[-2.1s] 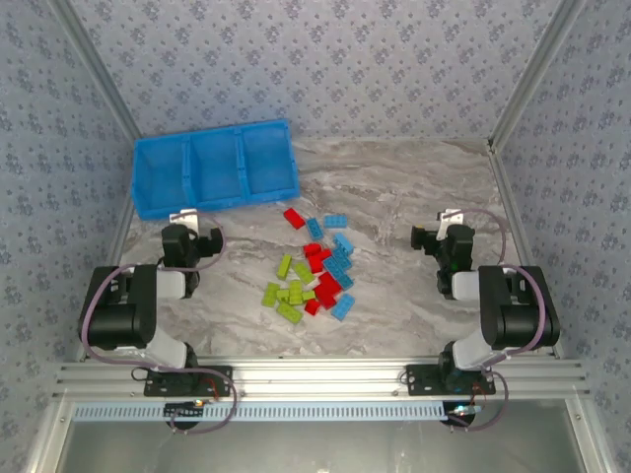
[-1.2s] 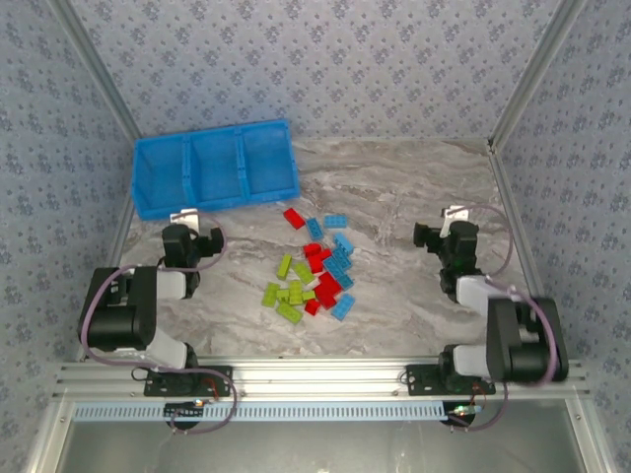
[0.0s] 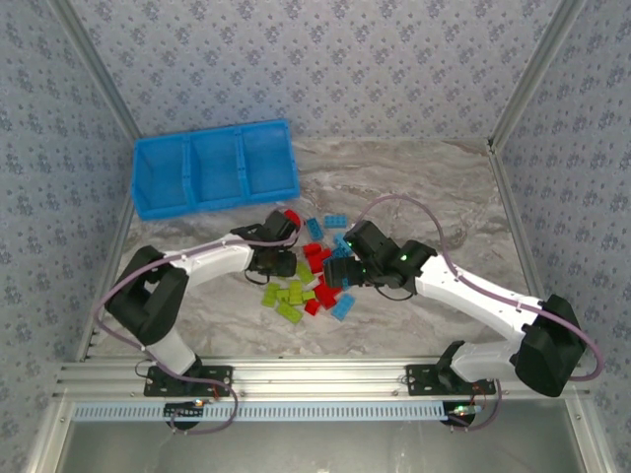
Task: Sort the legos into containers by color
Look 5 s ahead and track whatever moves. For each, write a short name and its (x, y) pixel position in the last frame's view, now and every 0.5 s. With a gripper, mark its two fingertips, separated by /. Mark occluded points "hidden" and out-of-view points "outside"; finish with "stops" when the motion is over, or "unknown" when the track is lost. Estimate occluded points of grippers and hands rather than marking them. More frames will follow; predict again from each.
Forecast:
long blue lego brick: (342, 242) (342, 242) (342, 242) (342, 242) (342, 242) (343, 242) hidden hidden hidden (263, 177) (263, 177)
robot's left gripper: (275, 267)/(289, 268) (249, 228)/(255, 228) (156, 188)/(161, 184) (160, 192)/(175, 181) (255, 241)/(273, 242) (246, 273)/(274, 278) (224, 272)/(259, 269) (204, 278)/(238, 263) (212, 276)/(245, 260) (263, 233)/(293, 218) (281, 222)/(304, 213)
robot's right gripper: (332, 275)/(367, 271) (327, 268)/(363, 263) (329, 263)/(366, 258) (340, 254)/(378, 253) (333, 238)/(360, 237) (340, 241)/(351, 240) (314, 199)/(320, 198) (263, 164)/(268, 162) (257, 163)/(269, 157) (323, 216)/(345, 208) (351, 254)/(377, 249)

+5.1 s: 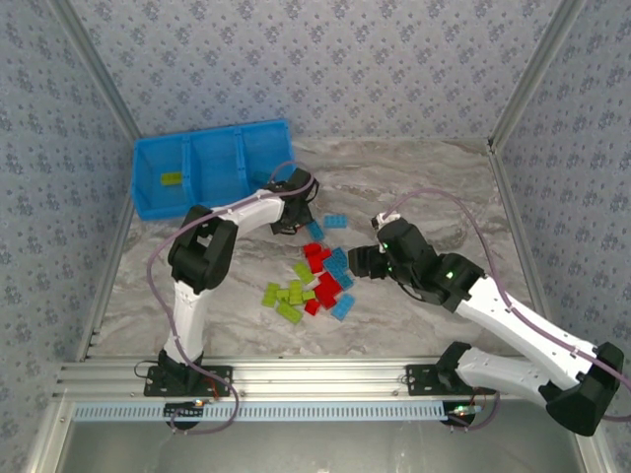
long red lego brick: (294, 220) hidden hidden (228, 187) stops
long blue lego brick: (335, 221) (335, 221) (335, 221) (335, 221) (335, 221) (335, 221) (335, 221) hidden hidden hidden (261, 186)
robot's left gripper: (282, 225)/(301, 218) (273, 228)/(282, 225) (214, 176)/(223, 172) (209, 178)/(226, 170) (264, 248)/(286, 251) (250, 267)/(282, 273) (223, 265)/(259, 259) (200, 275)/(235, 261) (209, 281)/(243, 267) (252, 297)/(272, 295) (257, 302)/(276, 303)
robot's right gripper: (354, 254)/(381, 250) (352, 256)/(380, 252) (349, 257)/(377, 252) (352, 254)/(385, 252) (327, 223)/(359, 225) (327, 216)/(345, 218) (292, 187)/(313, 186) (255, 169)/(274, 165) (256, 169)/(280, 163) (314, 225)/(341, 216) (325, 246)/(353, 239)

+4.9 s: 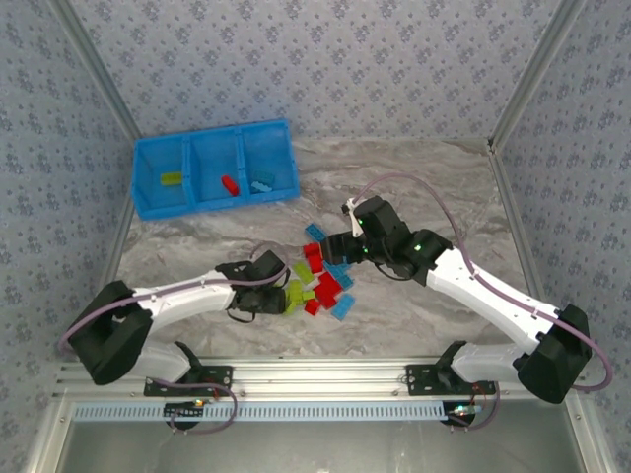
long green lego brick: (287, 308) (307, 337) (319, 355) stops
robot's left gripper: (257, 303)/(277, 303) (260, 301)/(269, 301) (234, 253)/(242, 251) (158, 180)/(166, 174) (155, 177)/(177, 158) (254, 242)/(281, 246) (249, 269)/(276, 275) (244, 268)/(274, 273) (231, 264)/(264, 268) (197, 261)/(234, 252) (190, 267)/(227, 256)
robot's right gripper: (326, 246)/(354, 239) (324, 247)/(353, 240) (320, 253)/(349, 245) (320, 253)/(348, 245) (321, 256)/(349, 249) (329, 269)/(357, 264) (337, 255)/(354, 255) (339, 247)/(352, 248) (342, 236)/(347, 237) (279, 169)/(286, 168) (260, 171)/(273, 168)

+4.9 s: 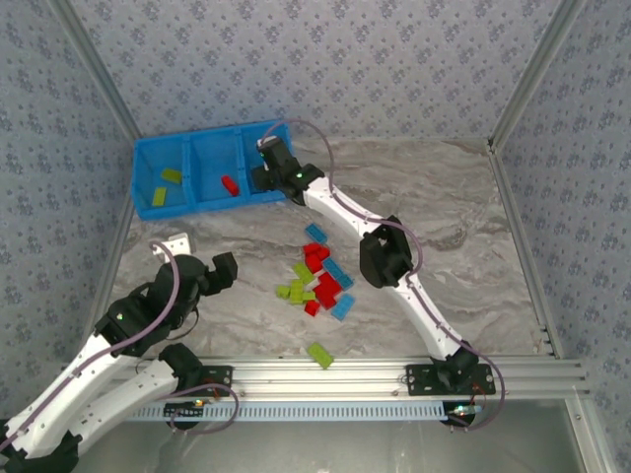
small red lego brick: (312, 249) (312, 249) (312, 249) (312, 249) (305, 246) hidden hidden hidden hidden hidden (213, 196)
robot's left gripper: (190, 267)/(227, 256) (200, 266)/(236, 256) (259, 256)/(290, 257) (294, 244)/(321, 243) (293, 243)/(311, 240) (281, 252)/(305, 252) (280, 253)/(289, 253) (213, 170)/(222, 166) (209, 167)/(228, 160) (246, 231)/(270, 234) (226, 267)/(261, 271)
robot's right gripper: (259, 174)/(275, 169) (274, 176)/(287, 172) (342, 244)/(363, 239) (356, 248)/(385, 246) (357, 250)/(387, 248) (357, 250)/(386, 249) (355, 251)/(384, 249) (342, 253)/(372, 250) (339, 255)/(370, 251) (311, 239)/(333, 233) (316, 229)/(323, 227)

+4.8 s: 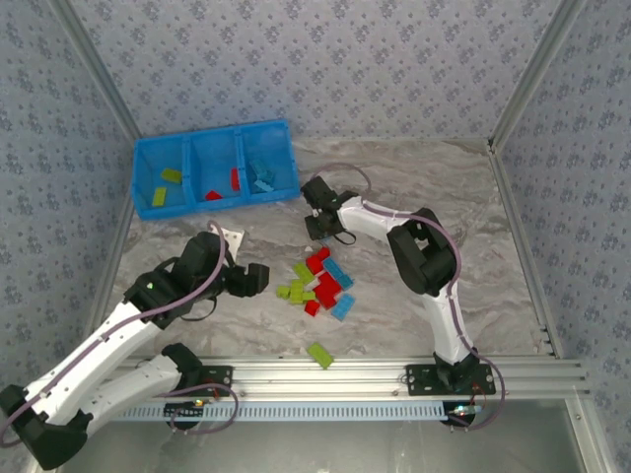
long green lego brick: (319, 355) (319, 355) (319, 355) (319, 355) hidden hidden hidden hidden hidden hidden (169, 186)
long blue lego brick: (317, 234) hidden hidden (255, 184) stops
robot's left gripper: (237, 265)/(265, 270) (200, 262)/(237, 256) (193, 267)/(230, 258) (221, 277)/(256, 270) (292, 328)/(320, 350) (311, 341)/(332, 369) (310, 340)/(324, 358) (250, 237)/(272, 240) (159, 176)/(175, 165) (154, 175)/(177, 155) (232, 232)/(263, 233)
robot's right gripper: (315, 231)/(326, 228) (288, 189)/(295, 186) (253, 163)/(264, 158) (257, 160)/(279, 150) (326, 189)/(361, 178) (333, 198)/(367, 188) (339, 195)/(375, 185) (323, 214)/(357, 201) (309, 233)/(342, 218) (308, 240)/(341, 227) (313, 261)/(333, 254)

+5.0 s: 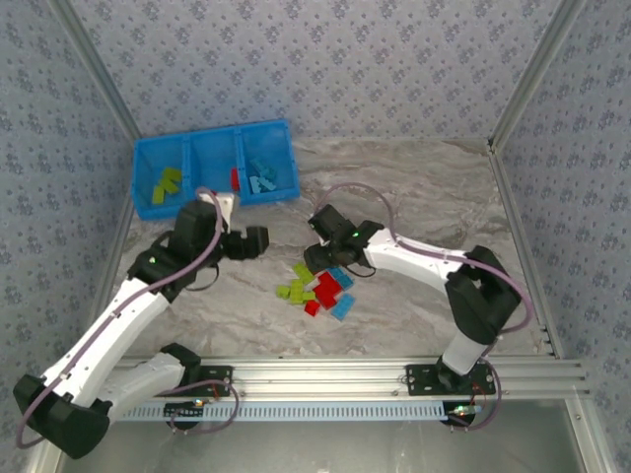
small red lego brick: hidden hidden hidden (281, 214) (214, 171) (210, 164) stops
robot's left gripper: (231, 231)/(263, 231) (226, 257)/(260, 261) (224, 258)/(258, 262) (197, 256)/(236, 253) (174, 254)/(215, 244) (176, 255)/(216, 245) (237, 256)/(273, 253) (258, 259)/(292, 260) (251, 259)/(285, 260) (248, 259)/(282, 261) (213, 252)/(249, 246)
robot's right gripper: (313, 260)/(333, 253) (306, 261)/(318, 256) (307, 265)/(319, 259) (283, 224)/(292, 220) (217, 175)/(226, 171) (215, 168)/(232, 159) (312, 199)/(339, 191) (335, 273)/(365, 264) (319, 262)/(339, 256) (327, 249)/(337, 247) (279, 182)/(289, 179)

